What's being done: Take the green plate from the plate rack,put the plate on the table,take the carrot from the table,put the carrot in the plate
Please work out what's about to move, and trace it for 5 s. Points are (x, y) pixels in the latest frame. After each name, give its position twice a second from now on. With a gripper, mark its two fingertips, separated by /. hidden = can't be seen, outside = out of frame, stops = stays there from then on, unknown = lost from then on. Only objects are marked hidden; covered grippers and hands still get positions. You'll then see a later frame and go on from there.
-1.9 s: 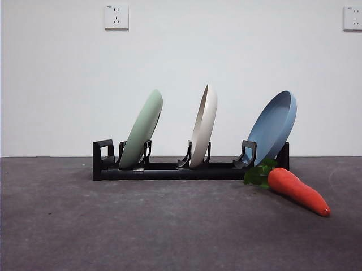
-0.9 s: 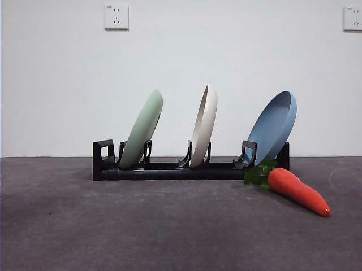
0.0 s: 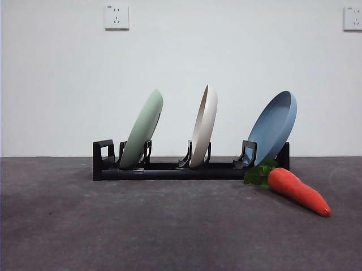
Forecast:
green plate: (141, 129) (141, 129) (141, 129) (141, 129) (141, 129) (141, 129) (142, 129) (141, 127) (138, 100) (131, 48) (141, 40)
left gripper: outside outside (62, 8)/(88, 2) (117, 57)/(149, 43) (135, 97)/(166, 93) (140, 109)/(165, 108) (147, 115)/(161, 115) (151, 112)/(156, 113) (148, 82)/(153, 83) outside outside

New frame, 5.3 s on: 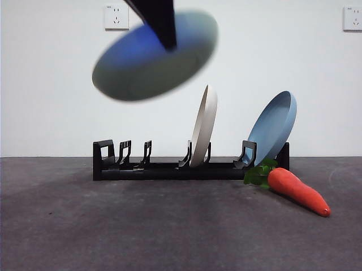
green plate: (155, 56) (181, 169) (183, 186) (192, 198) stops
orange carrot with green leaves: (289, 186) (289, 186) (289, 186) (289, 186) (289, 186) (290, 186) (294, 184) (283, 157) (216, 140) (182, 186) (180, 186)
left gripper: (169, 44)/(171, 50) (197, 171)/(199, 179) (203, 191)/(209, 203) (199, 199)/(221, 226) outside outside outside outside outside outside outside
right gripper: outside outside outside outside (294, 82)/(342, 109) (263, 177)/(308, 179) (279, 181)/(301, 178) (268, 154)/(289, 151) (204, 136)/(226, 137) (172, 174)/(197, 175) (220, 70)/(261, 94)

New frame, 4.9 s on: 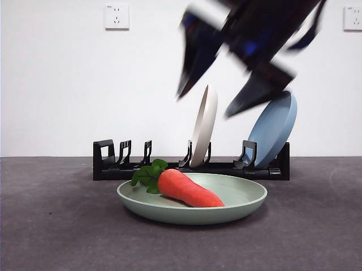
right gripper: (178, 99)/(226, 116) (322, 0)/(348, 41) outside outside outside outside outside outside outside outside outside

